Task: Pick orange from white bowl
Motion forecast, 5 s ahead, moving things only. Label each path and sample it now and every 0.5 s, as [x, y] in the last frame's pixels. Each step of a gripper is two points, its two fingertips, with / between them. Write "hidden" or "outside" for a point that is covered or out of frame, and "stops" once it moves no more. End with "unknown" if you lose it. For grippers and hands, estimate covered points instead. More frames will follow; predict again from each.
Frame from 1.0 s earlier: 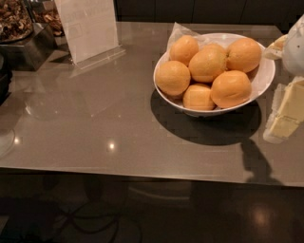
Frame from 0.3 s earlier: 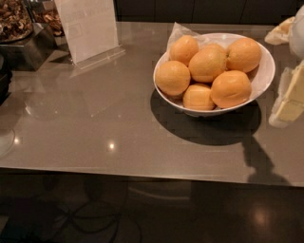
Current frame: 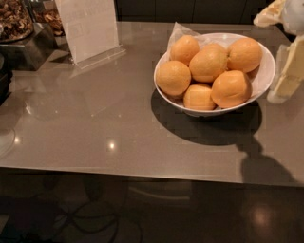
robot gripper: [256, 22]/[275, 99] [257, 6]/[271, 74] [252, 0]/[264, 68] [246, 4]/[262, 70] [242, 4]/[258, 69] [251, 10]/[261, 69] [247, 17]/[255, 66] [244, 24]/[251, 65] [243, 21]/[254, 72] [242, 26]/[251, 74] [240, 33]/[247, 76]

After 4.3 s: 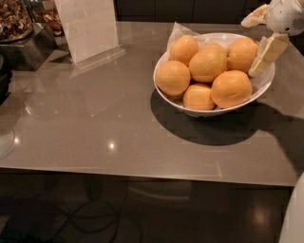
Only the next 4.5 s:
orange: [244, 55] [244, 55] [244, 55] [244, 55] [244, 56] [253, 47] [266, 29] [273, 23] [269, 34] [240, 50]
robot gripper: [243, 24]/[252, 74] [240, 30]/[249, 75] [238, 37]/[245, 77] [236, 42]/[242, 77] [236, 44]/[241, 75] [248, 36]/[250, 68] [261, 17]/[259, 53] [268, 11]/[264, 49] [262, 20]/[258, 58] [235, 36]/[230, 73]

